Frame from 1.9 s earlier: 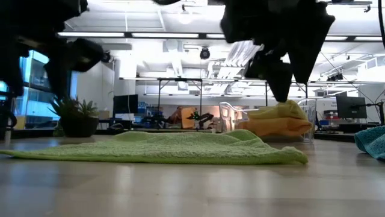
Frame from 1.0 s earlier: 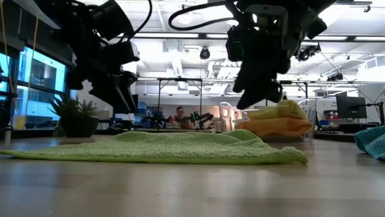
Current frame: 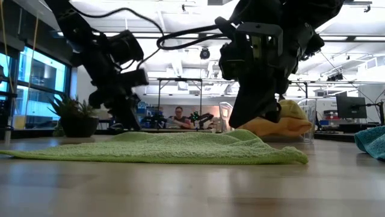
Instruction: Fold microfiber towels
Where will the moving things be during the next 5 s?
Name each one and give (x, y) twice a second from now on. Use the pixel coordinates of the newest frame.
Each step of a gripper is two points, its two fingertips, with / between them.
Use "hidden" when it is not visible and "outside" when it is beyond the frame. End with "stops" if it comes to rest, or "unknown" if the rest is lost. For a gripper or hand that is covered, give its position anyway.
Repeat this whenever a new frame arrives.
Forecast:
green microfiber towel: (178, 148) (171, 147) (164, 146) (164, 146) (170, 146) (176, 147) (176, 147) (175, 147) (172, 149) (169, 149) (168, 149)
robot's left gripper: (139, 131)/(139, 131) (136, 141)/(136, 141) (136, 139)/(136, 139) (136, 139)/(136, 139) (134, 134)/(134, 134) (143, 104)/(143, 104) (130, 117)/(130, 117) (113, 146)/(113, 146) (98, 155)/(98, 155) (97, 149)/(97, 149) (129, 111)/(129, 111)
robot's right gripper: (233, 126)/(233, 126) (231, 127)/(231, 127) (243, 134)/(243, 134) (259, 165)/(259, 165) (282, 173)/(282, 173) (277, 131)/(277, 131) (239, 128)/(239, 128) (239, 143)/(239, 143) (245, 144)/(245, 144) (245, 135)/(245, 135) (230, 107)/(230, 107)

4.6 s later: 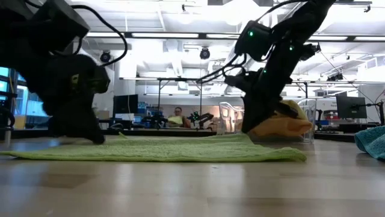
green microfiber towel: (168, 149) (168, 149) (168, 149) (173, 149) (178, 149) stops
robot's left gripper: (103, 144)/(103, 144) (139, 104)/(139, 104) (142, 129)/(142, 129) (138, 143)/(138, 143) (140, 135)/(140, 135) (143, 106)/(143, 106) (116, 140)/(116, 140) (106, 136)/(106, 136) (19, 95)/(19, 95) (9, 120)/outside (49, 148)/outside
robot's right gripper: (244, 132)/(244, 132) (231, 103)/(231, 103) (258, 141)/(258, 141) (277, 155)/(277, 155) (263, 132)/(263, 132) (242, 121)/(242, 121) (244, 138)/(244, 138) (248, 132)/(248, 132) (279, 92)/(279, 93) (324, 107)/(321, 123) (371, 124)/(351, 138)

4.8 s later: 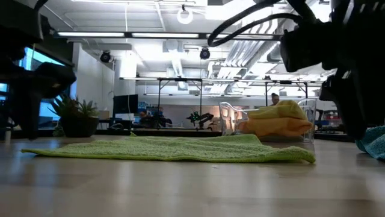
green microfiber towel: (177, 149) (178, 149) (179, 149) (179, 149) (179, 149) (179, 149) (177, 149) (176, 149) (175, 149) (172, 149) (164, 148)
robot's left gripper: (34, 140)/outside (41, 159)/(8, 170) (51, 151)/(24, 161) (72, 141)/(51, 153) (77, 137)/(58, 148) (61, 147)/(52, 152) (42, 149)/(42, 149) (38, 148)/(38, 148) (36, 149)/(36, 149) stops
robot's right gripper: (365, 125)/(351, 138) (365, 118)/(343, 134) (353, 111)/(332, 129) (343, 111)/(326, 128) (335, 111)/(321, 128) (331, 112)/(318, 128) (326, 108)/(313, 126) (324, 125)/(329, 154) (309, 137)/(320, 170) (289, 140)/(302, 167) (275, 155)/(275, 156)

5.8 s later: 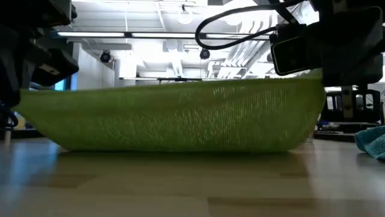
green microfiber towel: (176, 121) (186, 115) (194, 113) (200, 121) (202, 126) (205, 134) (208, 141) stops
robot's left gripper: (17, 110)/(17, 110) (61, 81)/(61, 81) (113, 88)/(113, 88) (129, 93)/(129, 93) (132, 94)/(132, 94) (131, 95)/(132, 94) (127, 98)/(129, 96) (133, 80)/(137, 76) (143, 88)/(145, 83) (129, 97)/(135, 83) (144, 89)/(144, 89)
robot's right gripper: (330, 84)/(330, 84) (295, 57)/(295, 57) (269, 65)/(269, 65) (258, 83)/(258, 83) (271, 100)/(271, 100) (269, 101)/(269, 101) (253, 96)/(266, 110) (261, 80)/(274, 95) (266, 74)/(276, 90) stops

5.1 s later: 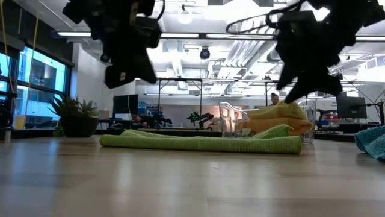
green microfiber towel: (206, 142) (206, 142) (207, 141) (208, 140) (208, 141) (208, 141) (198, 140) (195, 140) (198, 142) (195, 142) (192, 142)
robot's left gripper: (154, 84)/(154, 84) (168, 91)/(168, 91) (171, 92)/(171, 92) (177, 98)/(177, 98) (212, 135)/(212, 135) (194, 142)/(194, 142) (191, 132)/(191, 132) (188, 128)/(188, 128) (168, 104)/(168, 104) (137, 121)/(137, 121) (120, 151)/(120, 151)
robot's right gripper: (275, 88)/(284, 100) (288, 133)/(289, 133) (263, 134)/(263, 134) (249, 128)/(249, 128) (249, 128)/(249, 128) (249, 128)/(249, 128) (250, 128)/(250, 128) (250, 128)/(250, 128) (247, 119)/(247, 119) (261, 109)/(261, 109) (257, 106)/(257, 106)

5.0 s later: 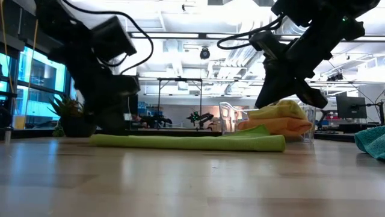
green microfiber towel: (192, 142) (169, 142) (155, 142) (154, 142) (168, 142) (174, 139) (176, 135) (178, 131) (177, 129) (174, 128) (172, 127)
robot's left gripper: (120, 151)/(120, 151) (82, 153)/(82, 153) (85, 146)/(85, 146) (86, 146)/(86, 146) (89, 144)/(89, 144) (161, 101)/(161, 101) (154, 31)/(154, 31) (135, 41)/(135, 41) (92, 119)/(92, 119) (99, 150)/(99, 150) (114, 148)/(114, 148)
robot's right gripper: (257, 106)/(257, 106) (257, 103)/(258, 105) (244, 123)/(266, 143) (207, 131)/(232, 154) (233, 149)/(235, 151) (275, 126)/(276, 126) (243, 105)/(243, 105) (210, 101)/(210, 101) (211, 102)/(211, 102) (210, 100)/(210, 100) (193, 91)/(193, 91)

